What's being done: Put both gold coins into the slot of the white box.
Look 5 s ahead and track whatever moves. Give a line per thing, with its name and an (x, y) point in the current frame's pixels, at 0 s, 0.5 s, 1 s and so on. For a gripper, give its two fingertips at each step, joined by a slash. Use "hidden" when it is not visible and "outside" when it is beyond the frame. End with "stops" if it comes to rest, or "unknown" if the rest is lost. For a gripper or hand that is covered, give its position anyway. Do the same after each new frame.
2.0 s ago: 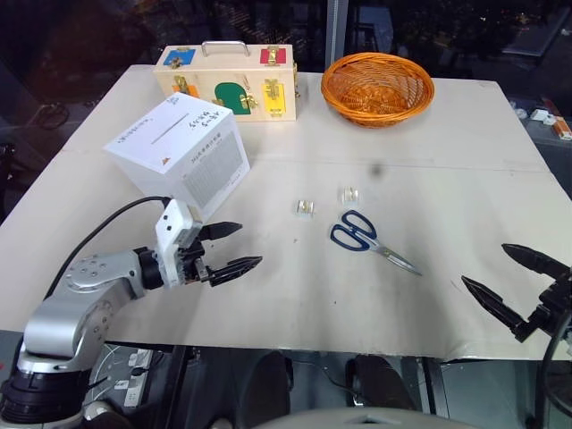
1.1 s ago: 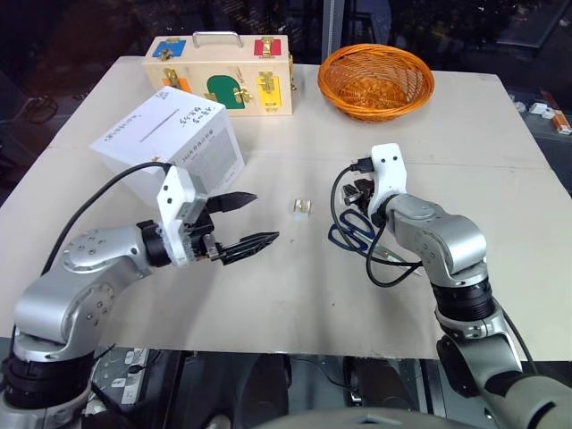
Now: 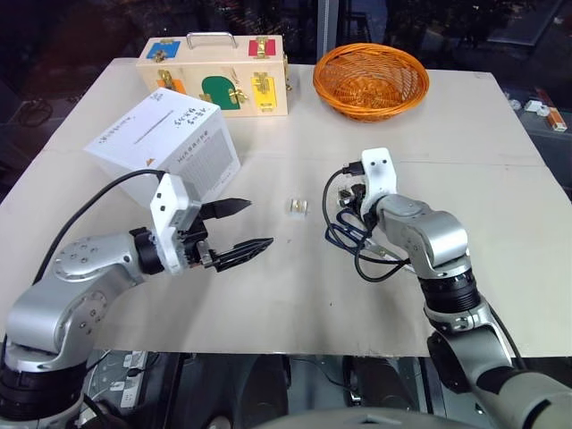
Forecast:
gold coin: (342, 192) (339, 189) (335, 186) (329, 182) (326, 188) (328, 190) hidden (325, 197) (325, 200) stops
left gripper: (252, 203)/(273, 240) (269, 192)/(286, 221) (291, 179)/(302, 197) (316, 171)/(321, 181) (321, 178)/(324, 189) (322, 186)/(322, 189) (328, 187)/(329, 201) (327, 192)/(328, 203) (325, 190)/(325, 198) (323, 191)/(323, 197) (321, 195)/(321, 200)
right gripper: (341, 200)/(343, 192) (337, 195)/(341, 189) (332, 191)/(338, 184) (328, 186)/(335, 180) (324, 192)/(333, 184) (326, 194)/(333, 186) (320, 208)/(326, 198) (325, 204)/(332, 193) (324, 205)/(331, 195) (321, 207)/(329, 193) (316, 210)/(326, 188)

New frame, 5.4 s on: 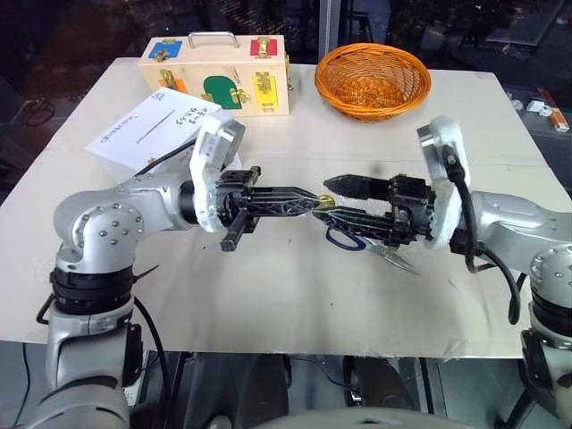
gold coin: (325, 204) (216, 129) (151, 102) (156, 115) hidden hidden hidden hidden hidden hidden hidden
gold coin: hidden (302, 204) (305, 203) (305, 203) (305, 203) (299, 203) (300, 203) (300, 203) (298, 202) (298, 201) (296, 183)
left gripper: (319, 198)/(320, 203) (212, 125)/(214, 129) (149, 98)/(150, 101) (152, 109)/(157, 113) (147, 94)/(168, 105) (220, 160)/(239, 181) (228, 190)/(247, 216) (224, 197)/(243, 228) (219, 198)/(238, 229) (220, 199)/(238, 230) (234, 187)/(248, 211)
right gripper: (312, 212)/(323, 183) (327, 196)/(349, 146) (336, 177)/(361, 112) (331, 174)/(357, 109) (329, 180)/(355, 117) (304, 214)/(328, 177) (295, 214)/(314, 194) (290, 206)/(307, 195) (292, 206)/(304, 196) (297, 204)/(302, 199) (296, 188)/(301, 182)

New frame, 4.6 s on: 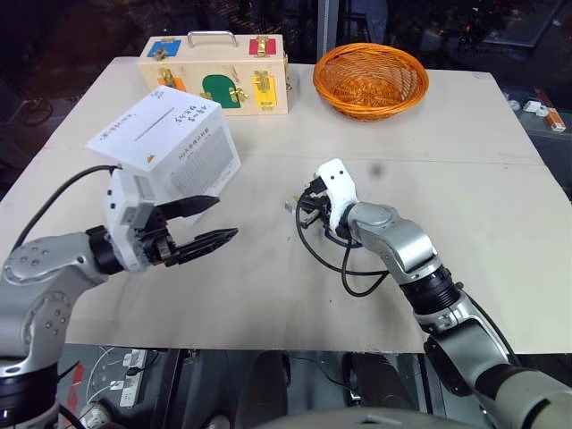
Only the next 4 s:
gold coin: (298, 200) (296, 179) (304, 182) (303, 187) (303, 190) (232, 157) (161, 124) hidden hidden
left gripper: (221, 199)/(239, 231) (238, 184)/(251, 206) (265, 181)/(270, 190) (285, 184)/(287, 191) (300, 187)/(301, 192) (230, 153)/(231, 158) (160, 120)/(161, 123) (156, 112)/(159, 115) (162, 112)/(167, 115)
right gripper: (298, 204)/(301, 199) (296, 184)/(301, 178) (305, 185)/(311, 179) (304, 191)/(310, 183) (303, 196)/(309, 185) (322, 202)/(334, 168) (340, 208)/(358, 152) (344, 209)/(362, 147) (342, 207)/(362, 144)

